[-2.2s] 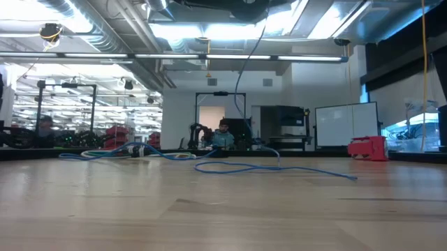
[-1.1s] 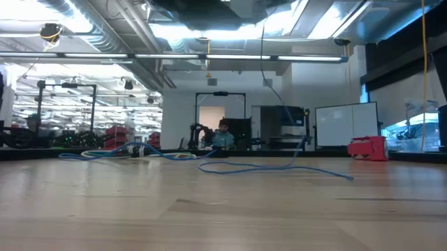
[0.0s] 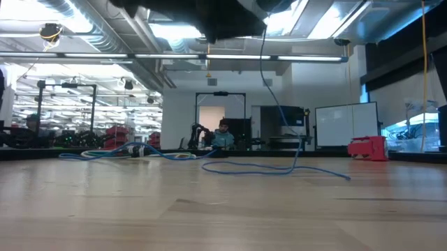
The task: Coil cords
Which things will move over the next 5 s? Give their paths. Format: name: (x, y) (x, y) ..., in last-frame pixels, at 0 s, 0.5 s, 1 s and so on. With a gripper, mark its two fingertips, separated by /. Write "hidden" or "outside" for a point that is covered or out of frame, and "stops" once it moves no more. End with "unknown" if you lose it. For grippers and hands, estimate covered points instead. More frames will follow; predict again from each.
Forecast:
blue cable: (282, 141) (282, 141) (274, 143) (261, 142) (254, 141) (248, 140) (249, 140) (250, 141) (275, 140) (270, 140) (267, 139)
robot's left gripper: (263, 31)/(266, 26) (269, 31)/(269, 31) (257, 60)/(257, 60) (265, 41)/(265, 41) (240, 56)/(240, 56) (222, 18)/(222, 17) (248, 8)/(248, 8) outside outside (229, 25)/(231, 22) (228, 42)/(230, 38)
robot's right gripper: outside outside outside outside outside (273, 2)/(273, 2) (251, 29)/(251, 29) (249, 13)/(249, 13) (249, 2)/(249, 2) outside outside

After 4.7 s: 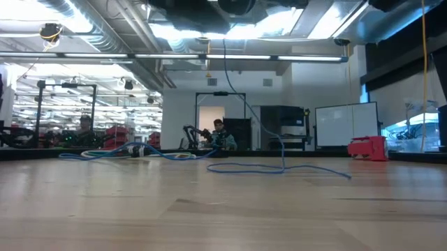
blue cable: (267, 139) (267, 139) (270, 141) (260, 138) (251, 135) (245, 131) (242, 129) (241, 128) (246, 129) (262, 135) (272, 138)
robot's left gripper: (228, 31)/(230, 28) (229, 47)/(230, 44) (240, 39)/(240, 39) (215, 55)/(216, 55) (202, 5)/(202, 5) outside outside outside outside outside outside
robot's right gripper: outside outside outside outside outside (246, 19)/(247, 19) (248, 16)/(248, 16) (248, 16)/(248, 16) (248, 14)/(248, 14) (248, 5)/(248, 5) outside

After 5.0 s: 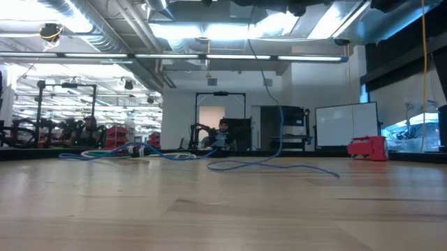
blue cable: (272, 138) (269, 137) (255, 145) (253, 144) stops
robot's left gripper: outside (261, 4)/(262, 3) (243, 13)/(246, 13) outside outside outside outside outside stops

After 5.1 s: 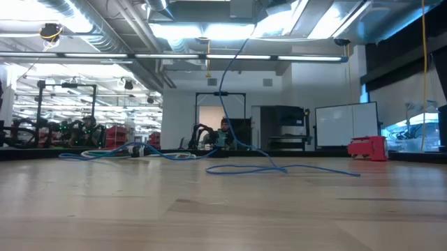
blue cable: (251, 144) (249, 146) (253, 145) (257, 144) (256, 145) (251, 148) (233, 135) (232, 130) (265, 136) (269, 136) (287, 128)
robot's left gripper: outside outside outside (262, 38)/(267, 33) (270, 48)/(274, 43) (254, 59)/(254, 59) (214, 9)/(214, 9) outside outside outside outside
robot's right gripper: outside outside outside outside outside outside outside (267, 4)/(267, 4) outside outside outside

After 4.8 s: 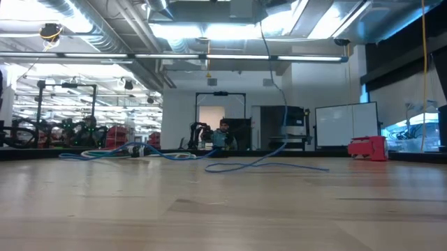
blue cable: (274, 136) (307, 115) (307, 114) (307, 114) (298, 115) (250, 119) (202, 124) (195, 123) (212, 119) (220, 119) (229, 117)
robot's left gripper: outside outside (273, 2)/(274, 2) (281, 17)/(287, 12) (292, 19)/(293, 17) (255, 50)/(255, 50) (203, 16)/(203, 16) outside outside outside outside
robot's right gripper: outside outside outside outside outside outside outside outside (256, 20)/(256, 20) (246, 4)/(246, 4) outside

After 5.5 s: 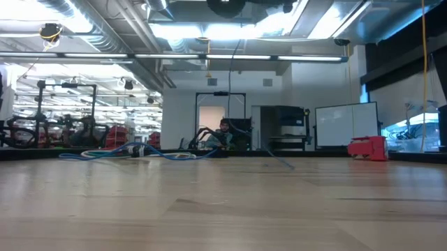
blue cable: (239, 115) (252, 114) (252, 126) (253, 128) (254, 126) (255, 119) (263, 125) (267, 123) (253, 114) (238, 125) (239, 129)
robot's left gripper: outside outside outside outside (251, 56)/(257, 57) (209, 97)/(209, 102) (261, 49)/(265, 50) (286, 13)/(292, 6) (270, 0)/outside (273, 7)/(280, 1) (279, 26)/(284, 23)

